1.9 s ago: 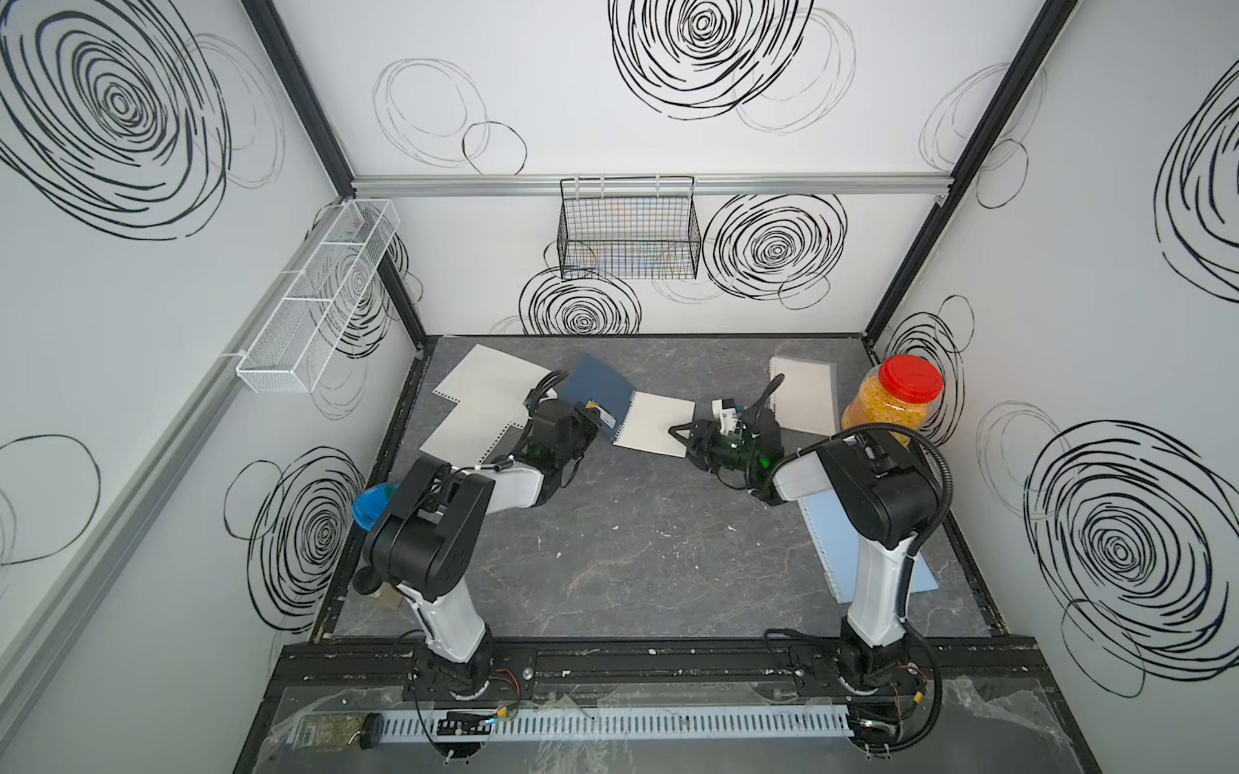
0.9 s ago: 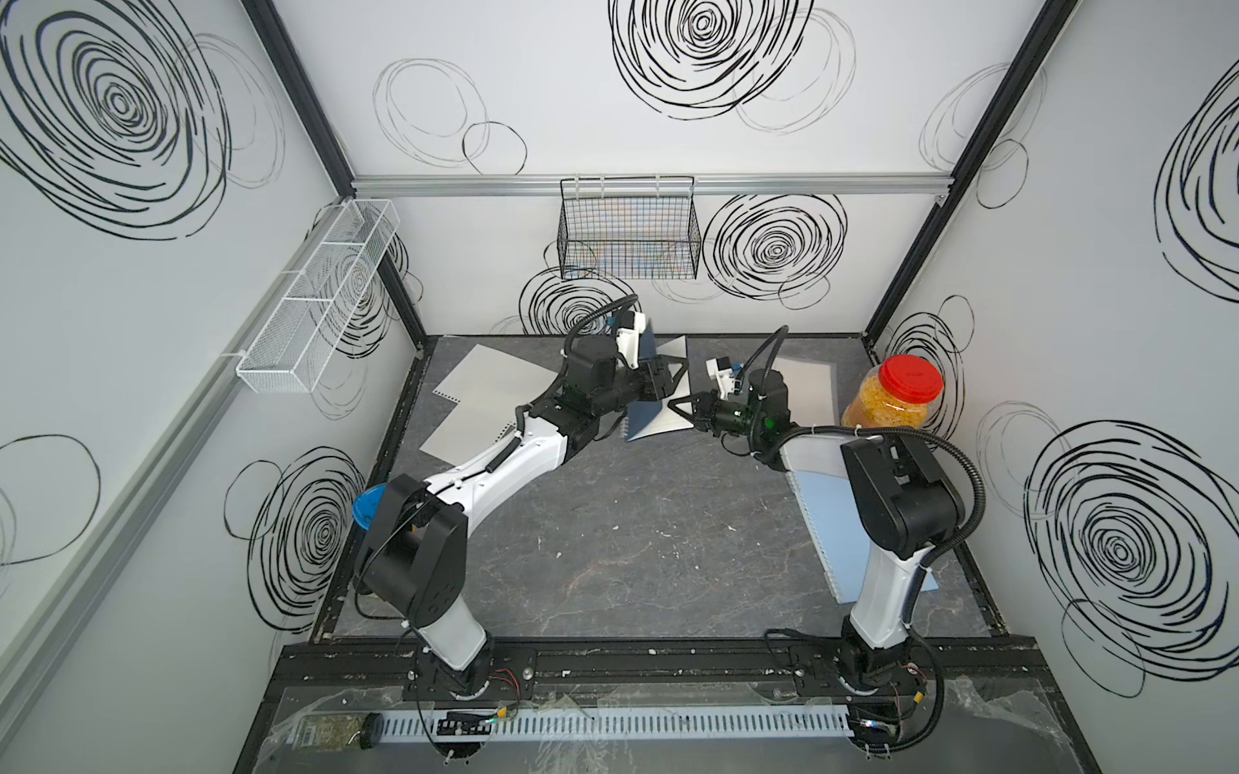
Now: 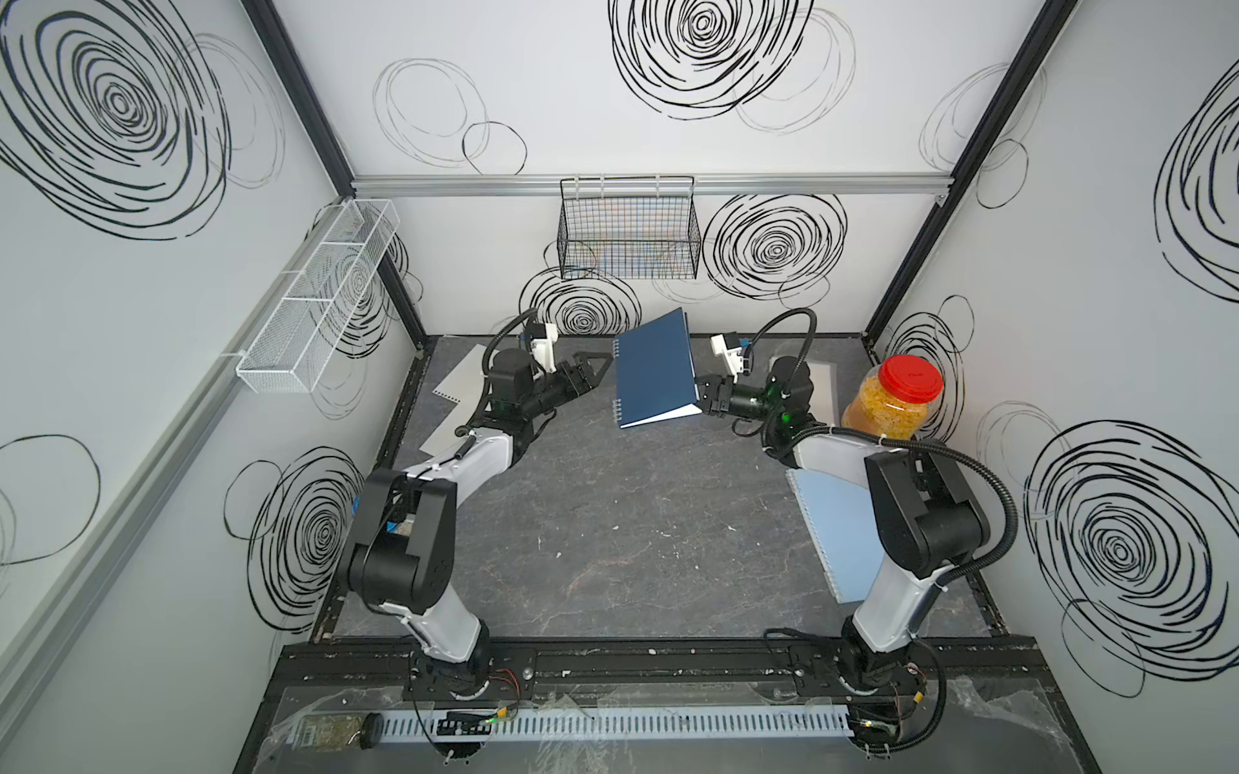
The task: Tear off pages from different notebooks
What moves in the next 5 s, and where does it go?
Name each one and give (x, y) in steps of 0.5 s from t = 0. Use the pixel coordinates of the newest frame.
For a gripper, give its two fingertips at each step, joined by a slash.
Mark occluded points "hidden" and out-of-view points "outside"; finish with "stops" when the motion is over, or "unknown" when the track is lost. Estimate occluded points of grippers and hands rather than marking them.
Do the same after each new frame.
dark blue spiral notebook: (656, 372) (650, 372) (648, 377) (638, 387) (640, 399) (679, 438) (734, 490) (737, 510) (741, 530) stops
robot's left gripper: (591, 369)/(612, 357) (617, 372)/(625, 360) (622, 370)/(624, 365) (628, 373)/(629, 373) (611, 376)/(612, 376) (677, 413)/(677, 413) (711, 470)/(712, 470) (719, 509)/(720, 508) (725, 509)/(726, 508) (699, 519)/(719, 510) (662, 491)/(690, 488)
robot's right gripper: (672, 387)/(672, 387) (667, 387)/(667, 387) (668, 399)/(669, 400) (674, 394)/(678, 398) (732, 378)/(740, 384) (750, 377)/(759, 385) (760, 378)/(769, 387) (760, 381)/(768, 391) (759, 386)/(767, 395) (758, 388)/(767, 397) (759, 394)/(772, 404)

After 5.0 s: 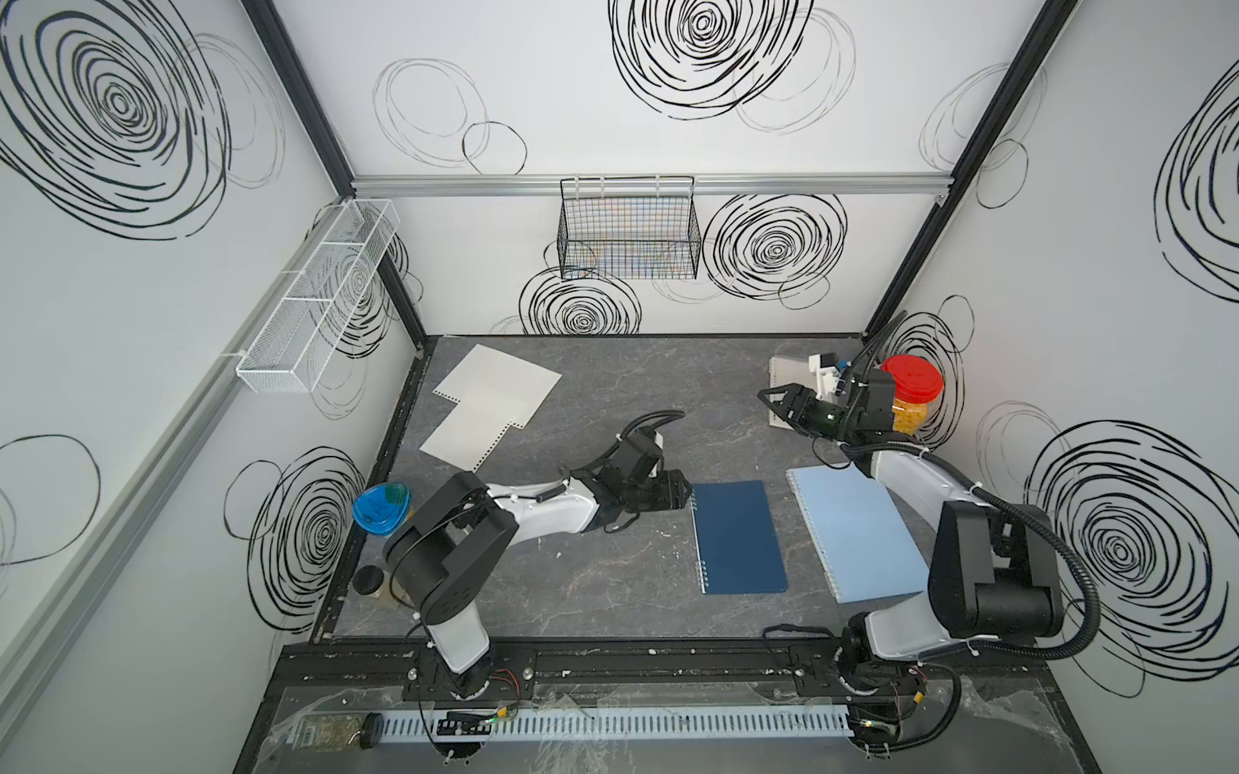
cream notebook with translucent cover: (803, 395) (803, 395) (803, 395) (803, 395) (803, 395) (803, 395) (803, 395) (795, 397) (755, 408) (685, 422) (679, 425)
robot's left gripper: (662, 491)/(690, 489) (605, 446)/(636, 443) (571, 428)/(606, 423) (576, 428)/(610, 424) (578, 435)/(612, 431) (578, 437)/(613, 434) (578, 437)/(613, 434) (578, 435)/(614, 432) (578, 437)/(613, 433) (575, 442)/(610, 438) (592, 422)/(624, 420)
robot's right gripper: (759, 393)/(772, 404) (764, 394)/(787, 404) (763, 407)/(790, 417) (760, 401)/(788, 410) (763, 396)/(789, 403) (765, 398)/(783, 403) (762, 404)/(777, 408) (757, 405)/(770, 407) (714, 412)/(725, 412) (649, 439)/(659, 437) (656, 419)/(672, 420)

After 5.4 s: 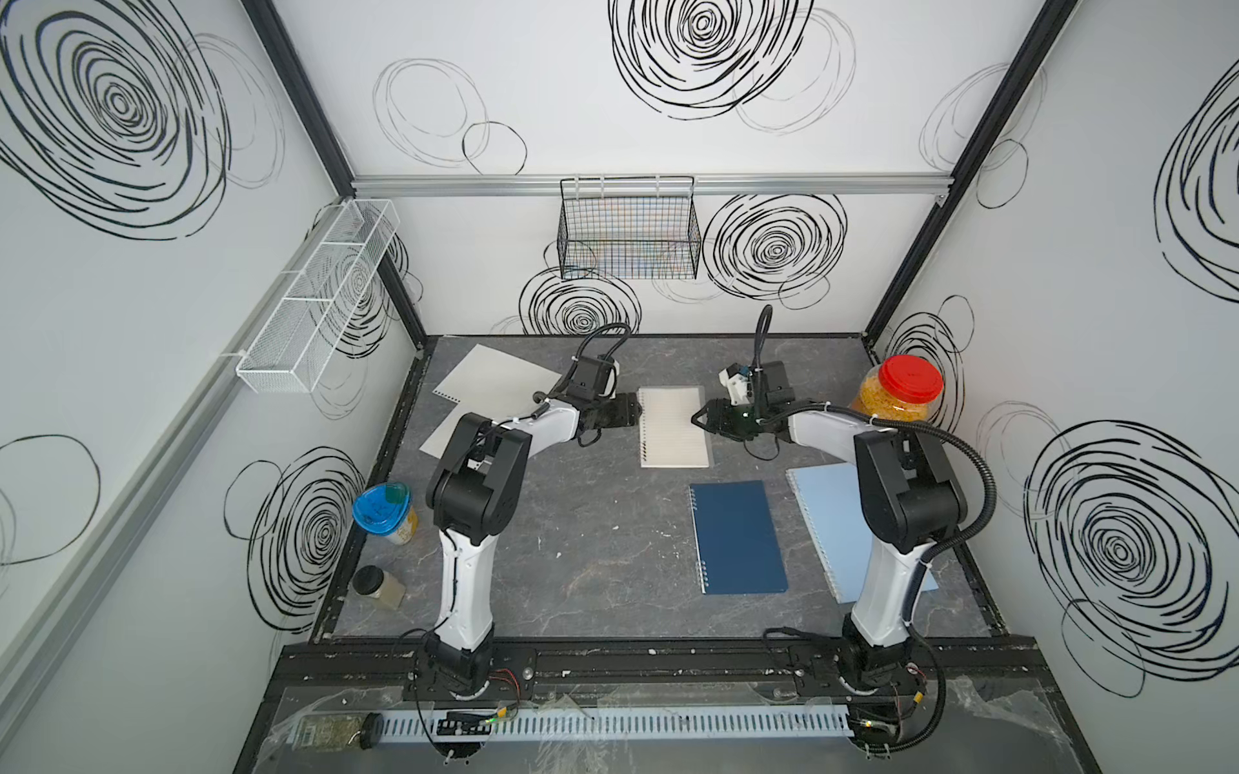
robot's left gripper: (616, 413)/(642, 411) (629, 427)/(653, 425) (640, 428)/(660, 427) (645, 431)/(664, 430) (647, 432)/(666, 431) (648, 431)/(667, 431) (624, 420)/(643, 418) (619, 428)/(639, 425) (606, 423)/(627, 420) (578, 424)/(600, 419) (562, 424)/(584, 418)
robot's right gripper: (691, 420)/(708, 426) (696, 428)/(712, 434) (696, 430)/(712, 437) (696, 428)/(712, 434) (694, 420)/(705, 424) (695, 419)/(697, 420) (666, 410)/(678, 411) (633, 405)/(649, 403) (634, 408)/(652, 405) (649, 412)/(669, 411) (674, 415)/(696, 414)

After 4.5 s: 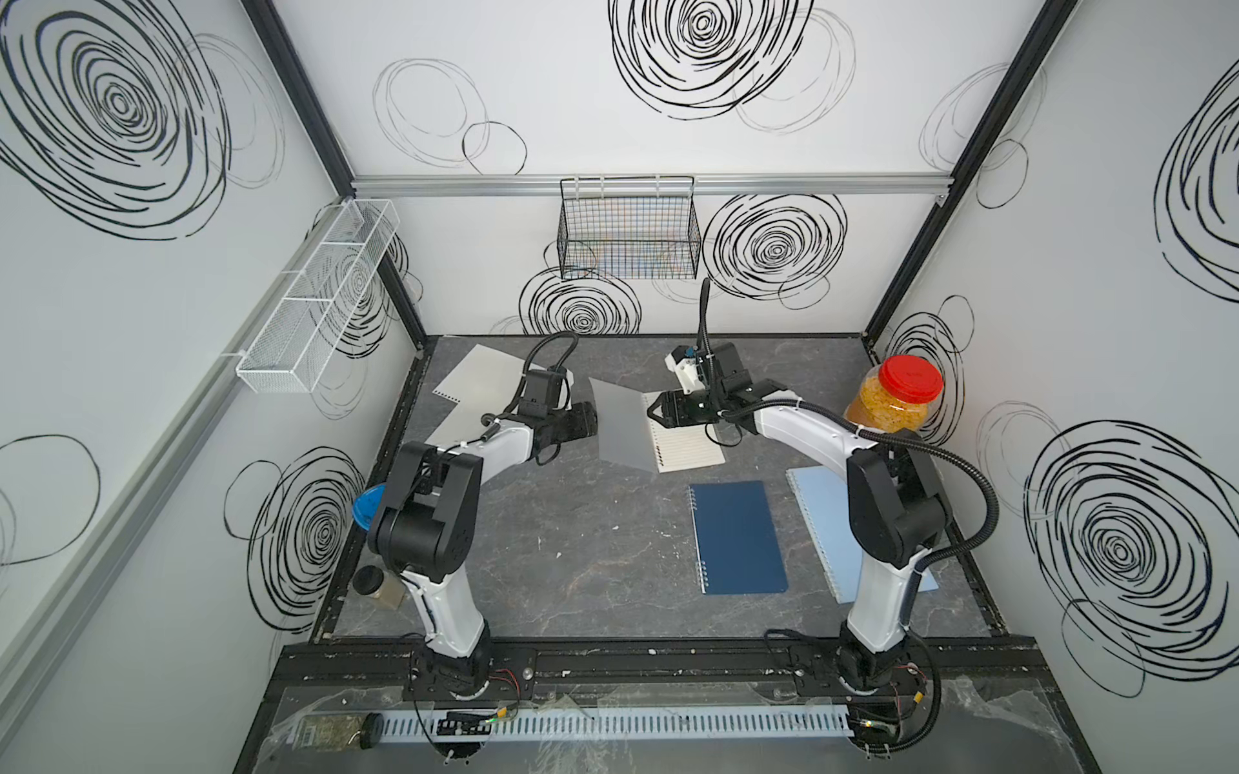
robot's left gripper: (578, 424)/(600, 419) (562, 424)/(584, 418) (557, 424)/(581, 417) (558, 424)/(582, 417) (583, 425)/(609, 420) (609, 424)/(636, 424) (653, 433)/(683, 443) (667, 440)/(696, 459) (669, 443)/(695, 462) (654, 438)/(679, 459) (653, 449)/(675, 475)
robot's right gripper: (649, 412)/(669, 411) (674, 415)/(696, 414) (694, 424)/(717, 426) (697, 433)/(719, 435) (694, 435)/(716, 438) (680, 456)/(700, 460) (692, 440)/(710, 447) (711, 443)/(730, 451) (718, 443)/(737, 451) (717, 443)/(735, 452) (694, 465)/(710, 475)

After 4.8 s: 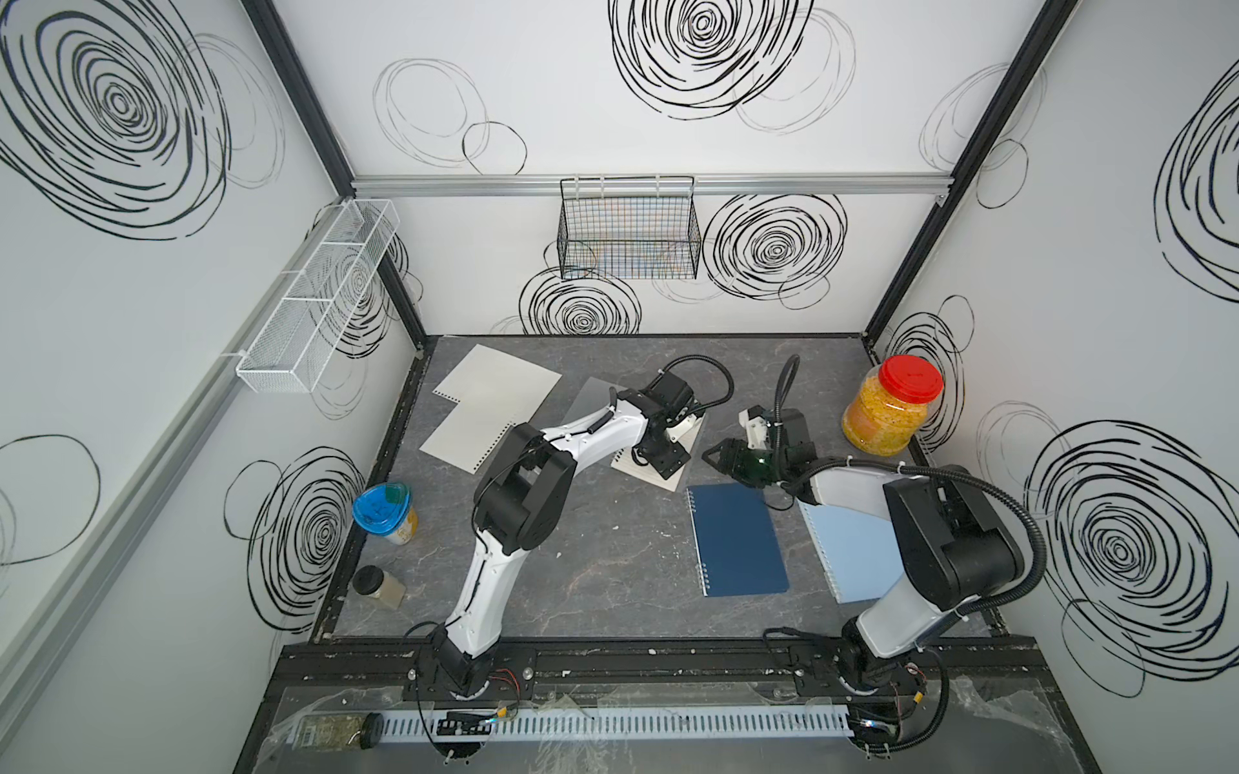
robot's left gripper: (653, 444)/(675, 469) (652, 453)/(671, 478) (660, 463)/(666, 470) (667, 463)/(669, 465) (700, 455)/(708, 462) (702, 435)/(725, 455) (695, 425)/(721, 449) (686, 437)/(712, 461) (688, 444)/(706, 462) (690, 446)/(695, 452) (692, 448)/(692, 449)
robot's right gripper: (703, 456)/(720, 466) (690, 470)/(705, 482) (686, 466)/(699, 479) (689, 465)/(701, 477) (716, 449)/(728, 461) (725, 455)/(738, 467) (730, 451)/(743, 464) (730, 454)/(743, 467) (730, 455)/(743, 467) (725, 456)/(737, 468) (717, 445)/(724, 454)

